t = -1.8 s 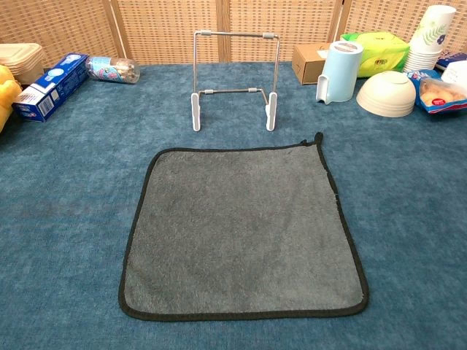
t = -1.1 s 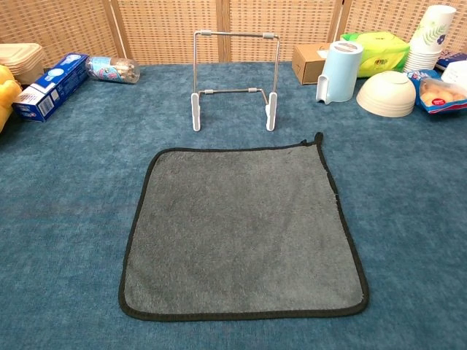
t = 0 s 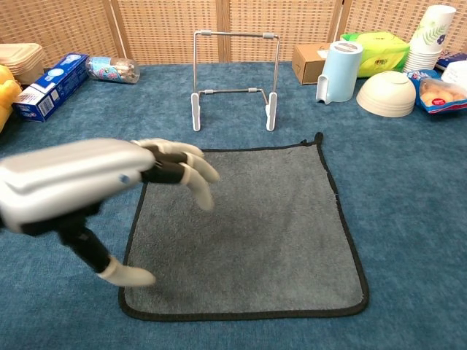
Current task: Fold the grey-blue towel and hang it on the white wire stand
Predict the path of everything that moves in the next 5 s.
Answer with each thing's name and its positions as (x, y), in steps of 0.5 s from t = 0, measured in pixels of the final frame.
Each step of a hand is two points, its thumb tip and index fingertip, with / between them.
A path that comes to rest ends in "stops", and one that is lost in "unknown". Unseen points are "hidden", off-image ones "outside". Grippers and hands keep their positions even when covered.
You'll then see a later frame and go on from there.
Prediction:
left robot hand: (154, 280)/(209, 209) (207, 321)/(257, 253) (223, 323)/(268, 257) (237, 323)/(279, 259) (247, 324)/(289, 259) (252, 327)/(294, 259) (255, 321)/(293, 253) (253, 305)/(287, 244) (250, 295)/(275, 247) (250, 285)/(262, 255) (249, 274)/(251, 259)

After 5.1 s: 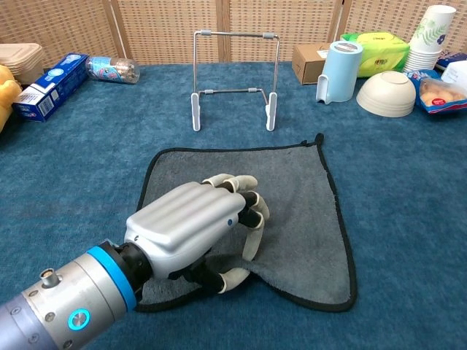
grey-blue towel: (241, 227) (240, 218) (238, 200) (237, 190) (239, 185) (241, 182) stops
left robot hand: (249, 272)/(247, 260) (247, 243)/(246, 231) (244, 180)/(243, 170) (243, 166)/(237, 155) (257, 163)/(253, 151) (268, 162)/(264, 150) (266, 162)/(263, 150) (264, 162)/(269, 145) (265, 157)/(283, 95) (261, 158)/(283, 84) (259, 156)/(282, 80)

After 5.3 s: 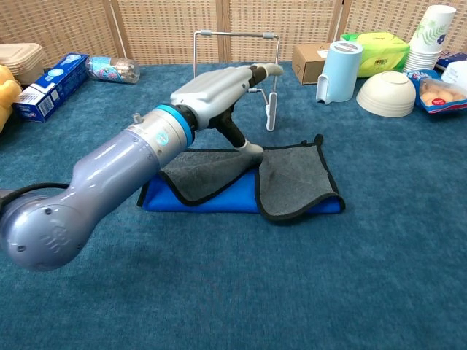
left robot hand: (262, 150)/(282, 72) (241, 145)/(268, 68) (145, 194)/(188, 131) (152, 203)/(192, 147) (176, 198)/(213, 147) (196, 192)/(222, 152) (203, 188)/(206, 166) (200, 174)/(186, 162) (196, 150)/(180, 140) (183, 154)/(184, 135) (171, 156)/(183, 117)

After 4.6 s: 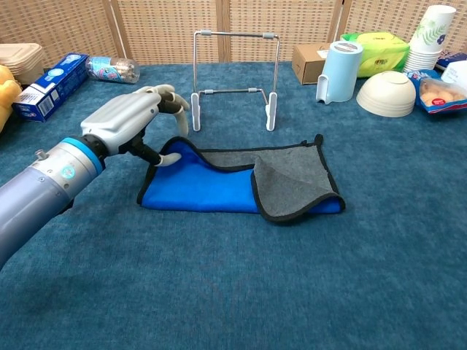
left robot hand: (180, 156)/(185, 135) (169, 156)/(182, 113) (170, 156)/(185, 109) (167, 141)/(184, 86) (83, 139)/(104, 82) outside outside outside outside outside outside
right robot hand: outside outside outside outside outside (446, 197)/(385, 106) (385, 210)/(325, 127) (301, 229)/(249, 160) (285, 219)/(240, 161) (296, 222)/(251, 166) (292, 213)/(251, 163)

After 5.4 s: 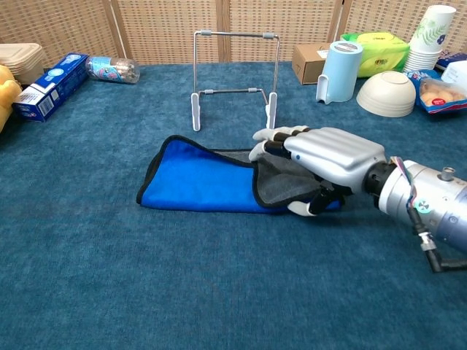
left robot hand: outside outside outside outside outside outside outside outside (12, 146)/(33, 91) (69, 164)/(109, 114) (121, 177)/(161, 134)
right robot hand: (288, 206)/(250, 160) (290, 196)/(258, 156) (295, 185)/(272, 160) (289, 167)/(260, 126) (295, 159)/(267, 112) (311, 153)/(284, 104) (338, 143)/(312, 90) (401, 104)/(378, 46) (455, 36)/(449, 0) outside outside

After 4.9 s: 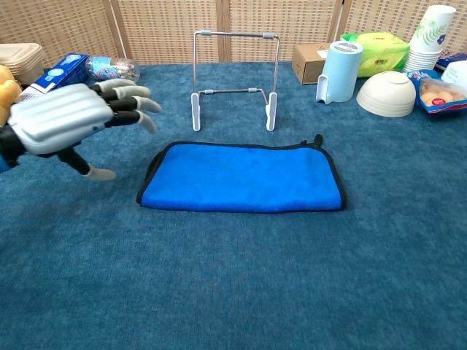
grey-blue towel: (242, 179) (242, 179) (242, 179) (242, 179) (243, 178) (244, 178) (245, 177) (247, 163) (204, 83) (193, 36) (220, 32)
left robot hand: (115, 175)/(154, 132) (143, 181)/(182, 142) (154, 180)/(191, 142) (159, 177)/(193, 142) (162, 177)/(191, 148) (165, 169)/(187, 149) (168, 166)/(179, 154) (167, 131)/(178, 114) (158, 13)/(168, 0) outside outside

